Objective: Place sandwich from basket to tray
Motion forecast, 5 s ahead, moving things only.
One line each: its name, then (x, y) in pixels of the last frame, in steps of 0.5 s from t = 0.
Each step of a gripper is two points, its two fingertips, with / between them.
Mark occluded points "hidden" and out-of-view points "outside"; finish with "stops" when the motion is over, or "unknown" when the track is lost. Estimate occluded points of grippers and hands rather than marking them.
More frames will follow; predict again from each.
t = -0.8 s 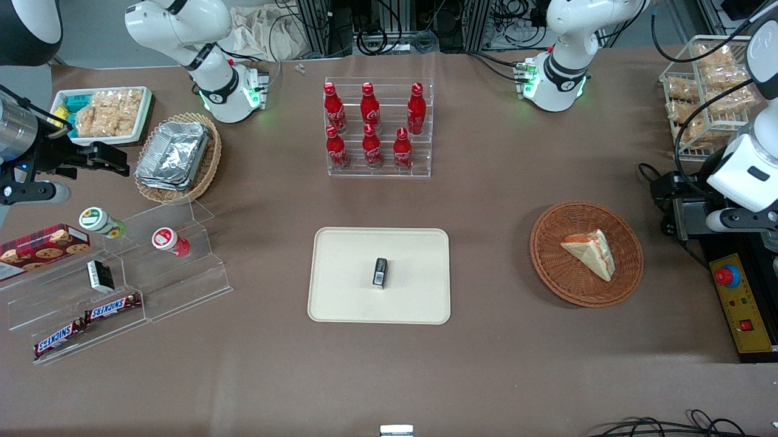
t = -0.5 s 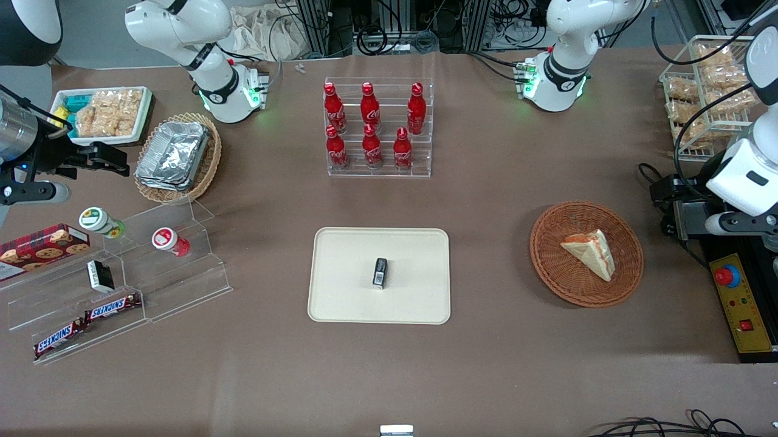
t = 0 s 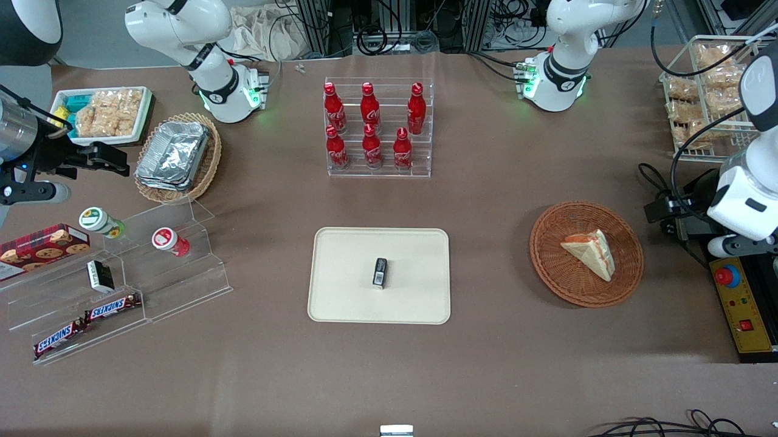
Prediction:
wrapped triangular sandwich: (592, 252) (592, 252) (592, 252) (592, 252) (592, 252) (592, 252) (596, 252) (604, 252) (612, 252) (536, 271) (452, 280)
gripper: (650, 227)/(698, 220) (626, 247)/(664, 230) (610, 258)/(636, 234) (605, 257)/(626, 232) (597, 256)/(615, 230) (589, 257)/(606, 232) (587, 255)/(599, 238) (592, 255)/(597, 248) (615, 250)/(621, 244) (530, 257)/(539, 254) (438, 271)/(446, 269)

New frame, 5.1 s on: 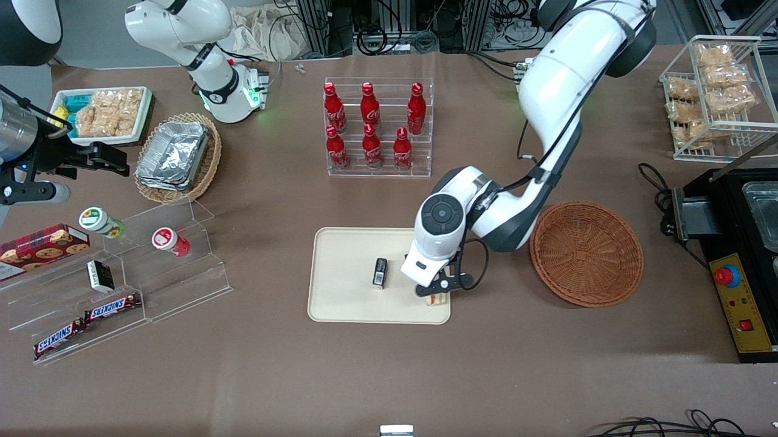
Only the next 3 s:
gripper: (429, 270)/(436, 268) (425, 273)/(432, 272) (418, 277)/(441, 275) (435, 285)/(473, 279) (514, 265)/(557, 259) (584, 221)/(629, 220) (623, 214)/(668, 212)

